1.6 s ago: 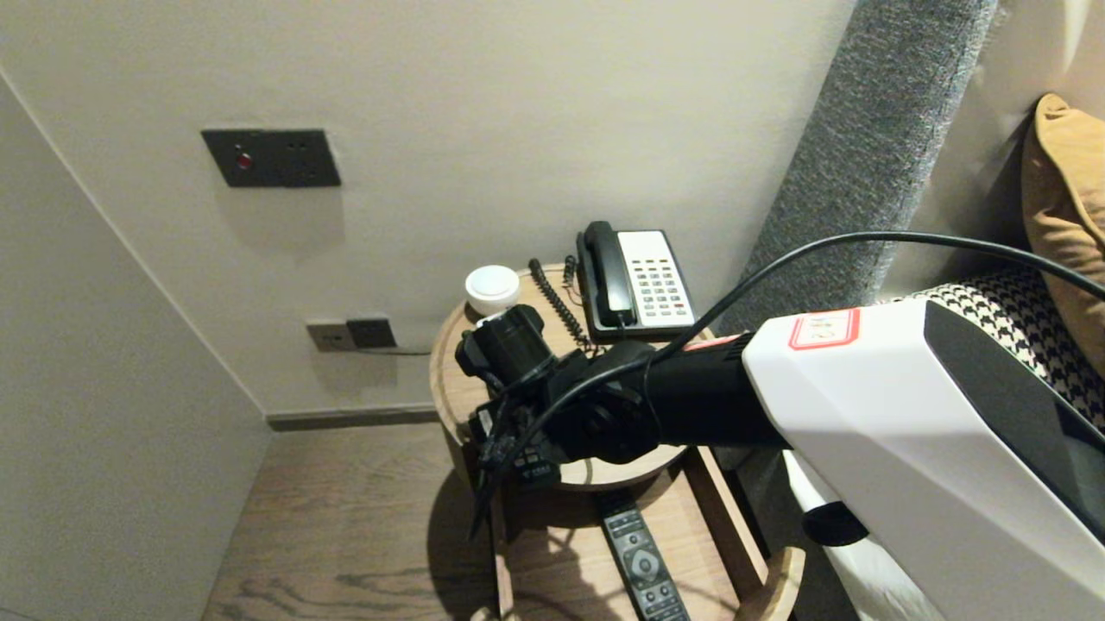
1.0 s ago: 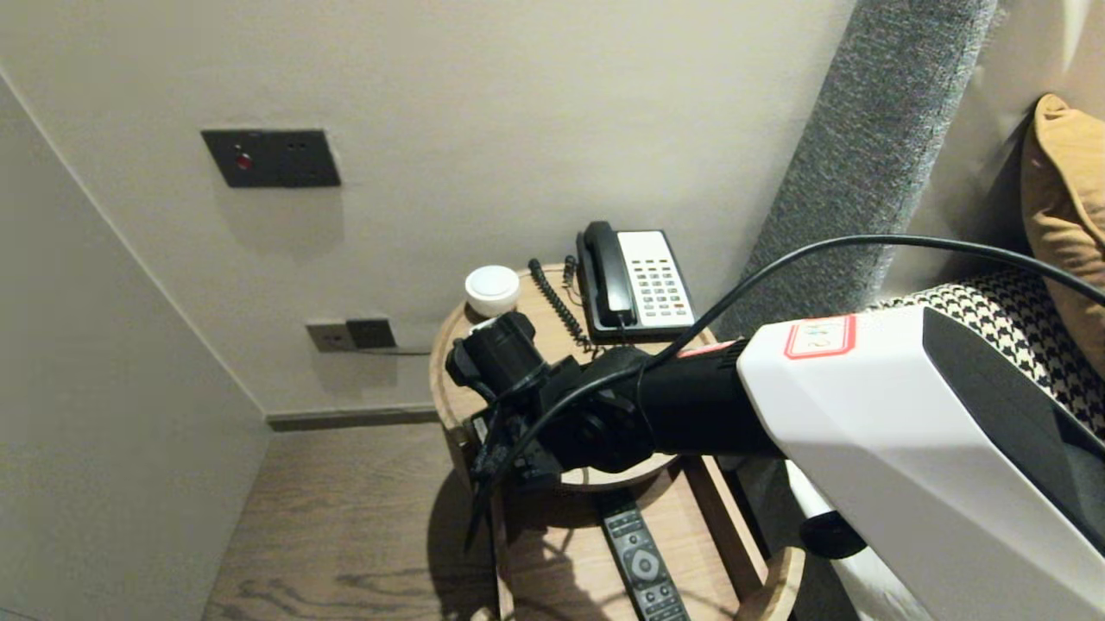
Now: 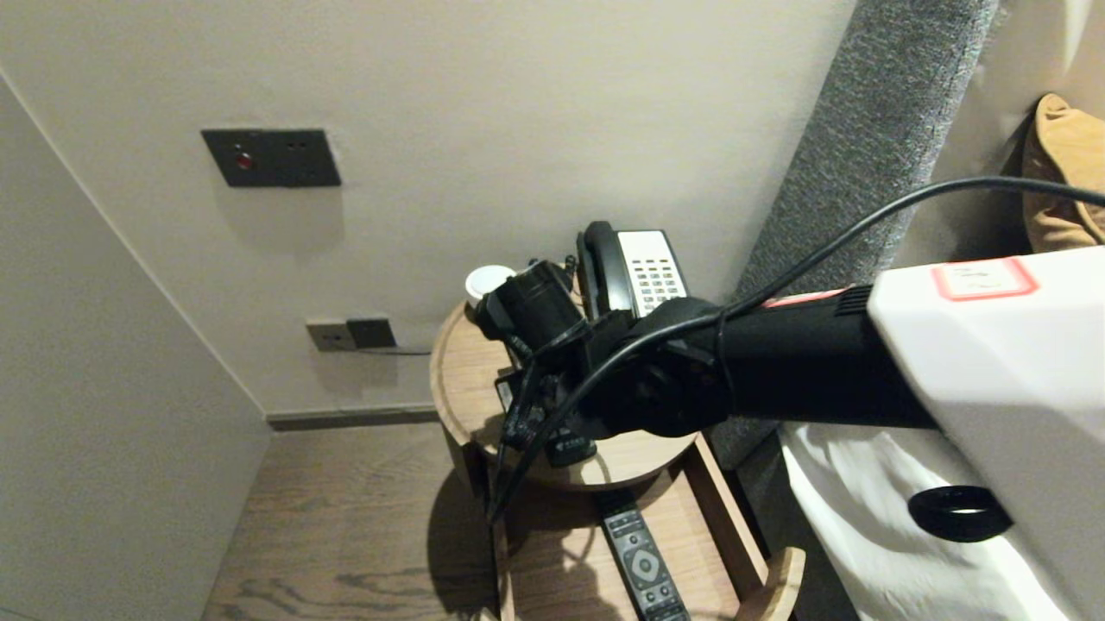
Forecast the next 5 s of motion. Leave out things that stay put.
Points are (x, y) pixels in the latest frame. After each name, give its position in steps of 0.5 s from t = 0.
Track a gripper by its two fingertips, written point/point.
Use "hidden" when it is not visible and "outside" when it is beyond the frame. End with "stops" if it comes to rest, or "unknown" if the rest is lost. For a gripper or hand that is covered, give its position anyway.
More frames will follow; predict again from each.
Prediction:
black remote with coloured buttons: (544, 404) (634, 402) (723, 400) (794, 517) (784, 593) (740, 611) (721, 603) (707, 584) (700, 564) (696, 547) (696, 545)
robot's right gripper: (521, 385)/(560, 368) (593, 329)/(638, 319) (688, 385)/(739, 378) (746, 492)/(800, 484) (749, 569)/(800, 556) (716, 598)/(763, 578) (699, 593)/(742, 571) (683, 578)/(723, 558) (673, 551)/(713, 535) (669, 531)/(708, 517) (659, 518)/(698, 506)

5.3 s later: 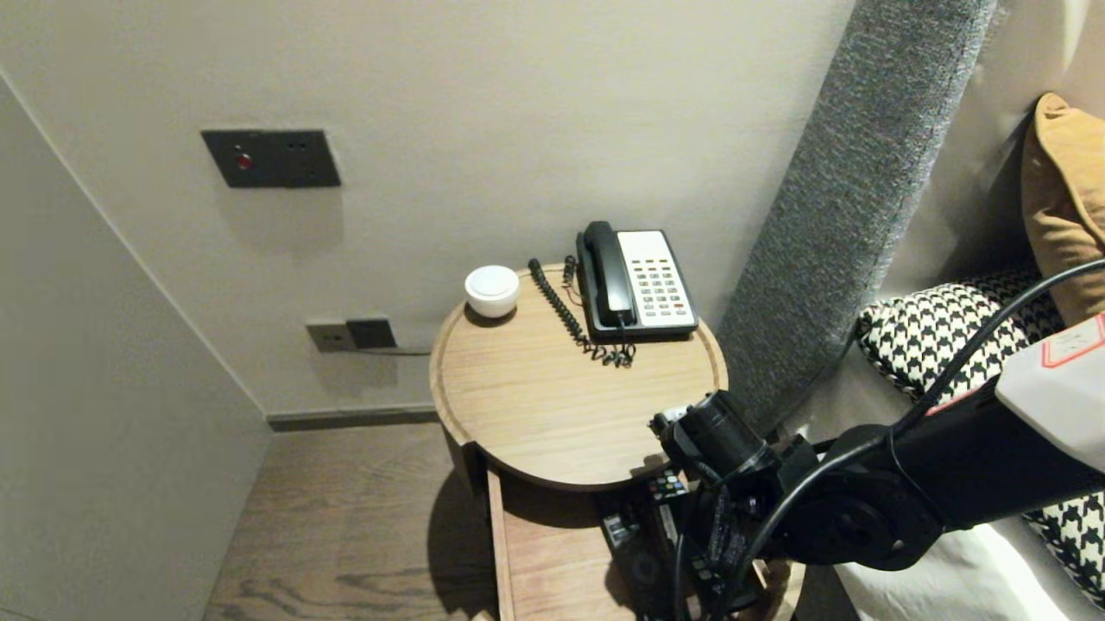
robot's right gripper: (661, 520)/(700, 508) (663, 526)/(701, 515) (662, 526)/(700, 515) (660, 529)/(698, 518) (661, 534)/(699, 523) (666, 545)/(704, 534) (664, 548)/(701, 536) (655, 541)/(692, 529) (655, 541)/(691, 528) (665, 534)/(702, 520) (663, 538)/(699, 524)

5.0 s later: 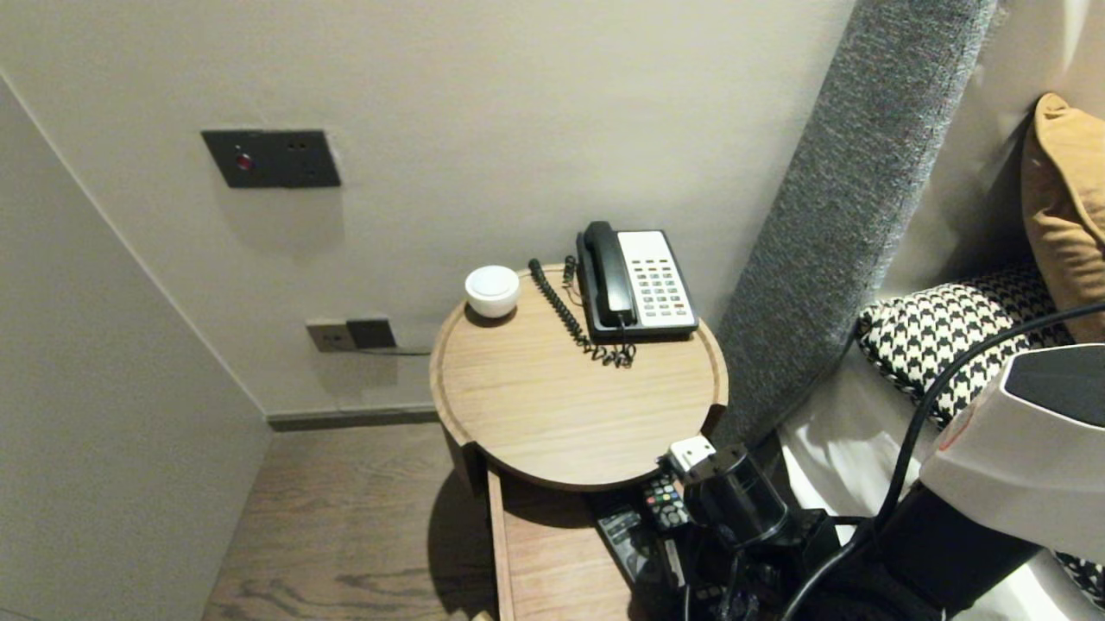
black remote with coloured buttons: (689, 554) (684, 558) (677, 560) (667, 559) (671, 559) (674, 559) (671, 559) (655, 559) stops
black remote with round pad: (641, 562) (638, 562) (631, 564) (615, 568) (615, 568) (615, 568) (611, 568) (600, 568) stops
robot's right gripper: (663, 538)/(699, 524) (664, 548)/(700, 534) (655, 551)/(691, 536) (639, 544)/(675, 528) (649, 548)/(685, 533) (658, 547)/(694, 533) (643, 545)/(679, 530) (621, 540)/(656, 524) (632, 544)/(667, 528) (636, 549)/(672, 533) (640, 556)/(676, 540)

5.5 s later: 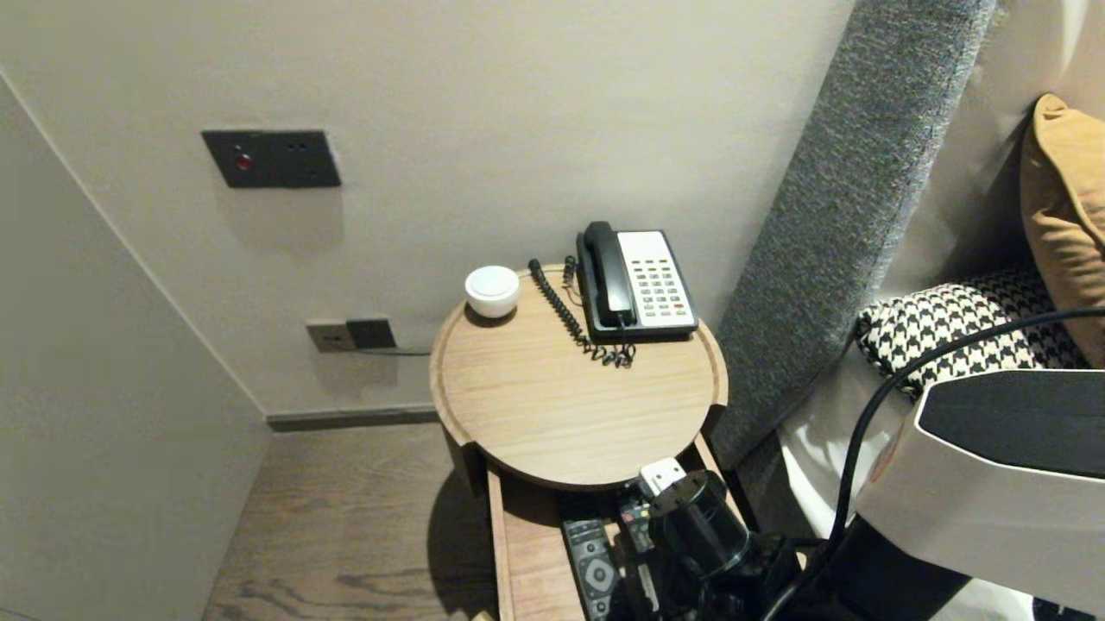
black remote with coloured buttons: (660, 562) (658, 559) (658, 557) (658, 557) (658, 557) (658, 557) (658, 557) (658, 557) (658, 557) (657, 556) (647, 527)
black remote with round pad: (596, 568) (596, 568) (596, 568) (596, 568) (596, 568) (596, 568) (596, 568) (596, 568) (596, 568) (596, 565) (589, 535)
curved wooden drawer: (618, 562) (618, 562) (618, 562) (618, 562) (618, 562) (618, 562) (618, 562) (618, 562) (618, 562) (617, 560) (607, 523)
robot's right gripper: (640, 558)/(676, 542) (633, 561)/(682, 540) (626, 549)/(692, 521) (637, 527)/(713, 498) (705, 521)/(762, 501) (811, 491)/(814, 490) (863, 522)/(867, 522) (866, 593)/(870, 594) (845, 617)/(848, 617) (803, 587)/(806, 588) (767, 547)/(770, 548)

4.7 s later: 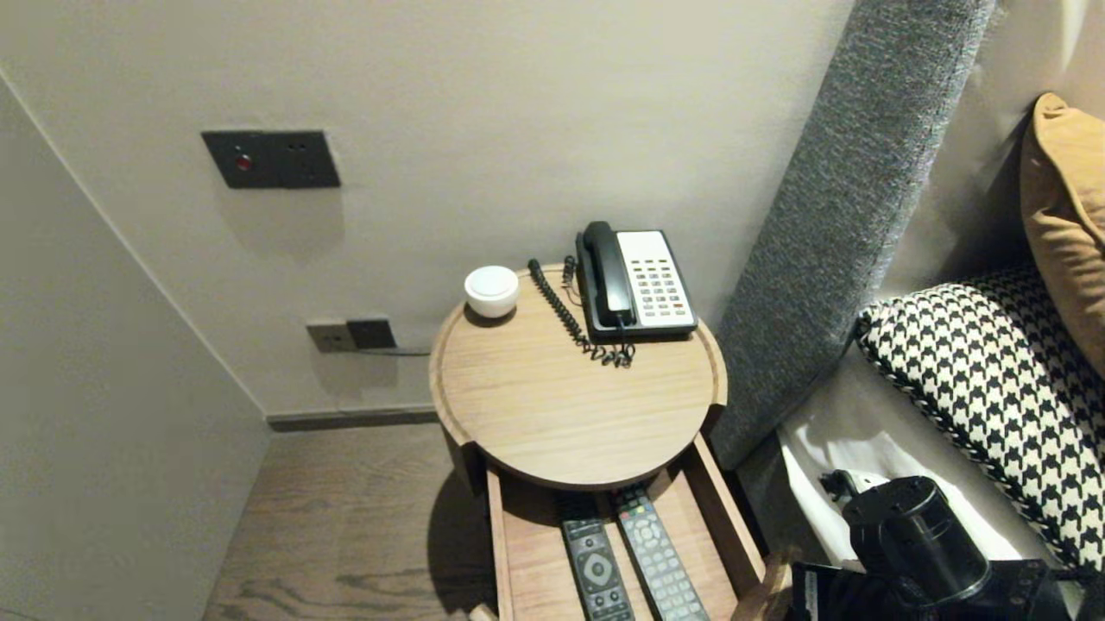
black remote with coloured buttons: (656, 555) (643, 512) (628, 457) hidden hidden hidden hidden hidden hidden hidden hidden
black remote with round pad: (596, 564) (586, 518) (578, 462) hidden hidden hidden hidden hidden hidden hidden hidden
curved wooden drawer: (616, 559) (601, 505) (586, 456) (582, 438) stops
robot's right gripper: (792, 578)/(796, 578) (749, 522)/(752, 522) (713, 477)/(715, 477) (699, 462)/(702, 463) (696, 458)/(698, 459) (718, 476)/(721, 477) (812, 483)/(815, 484) (990, 542)/(994, 544) outside outside outside

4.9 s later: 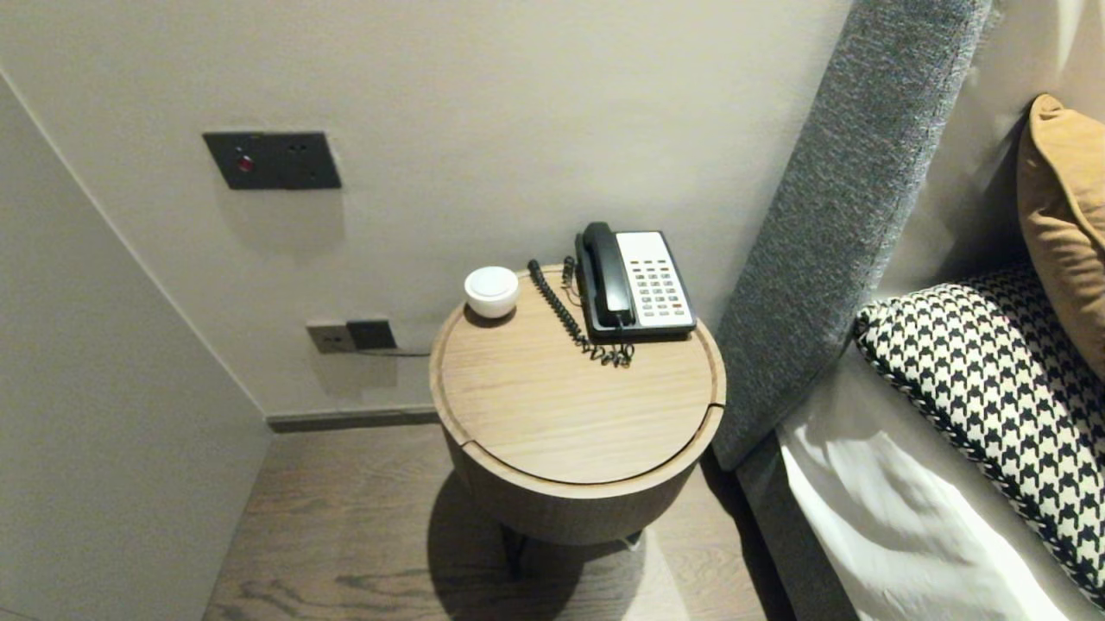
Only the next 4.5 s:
robot's left gripper: outside outside outside outside outside outside outside outside (88, 462)/(90, 462) (342, 448)/(344, 447)

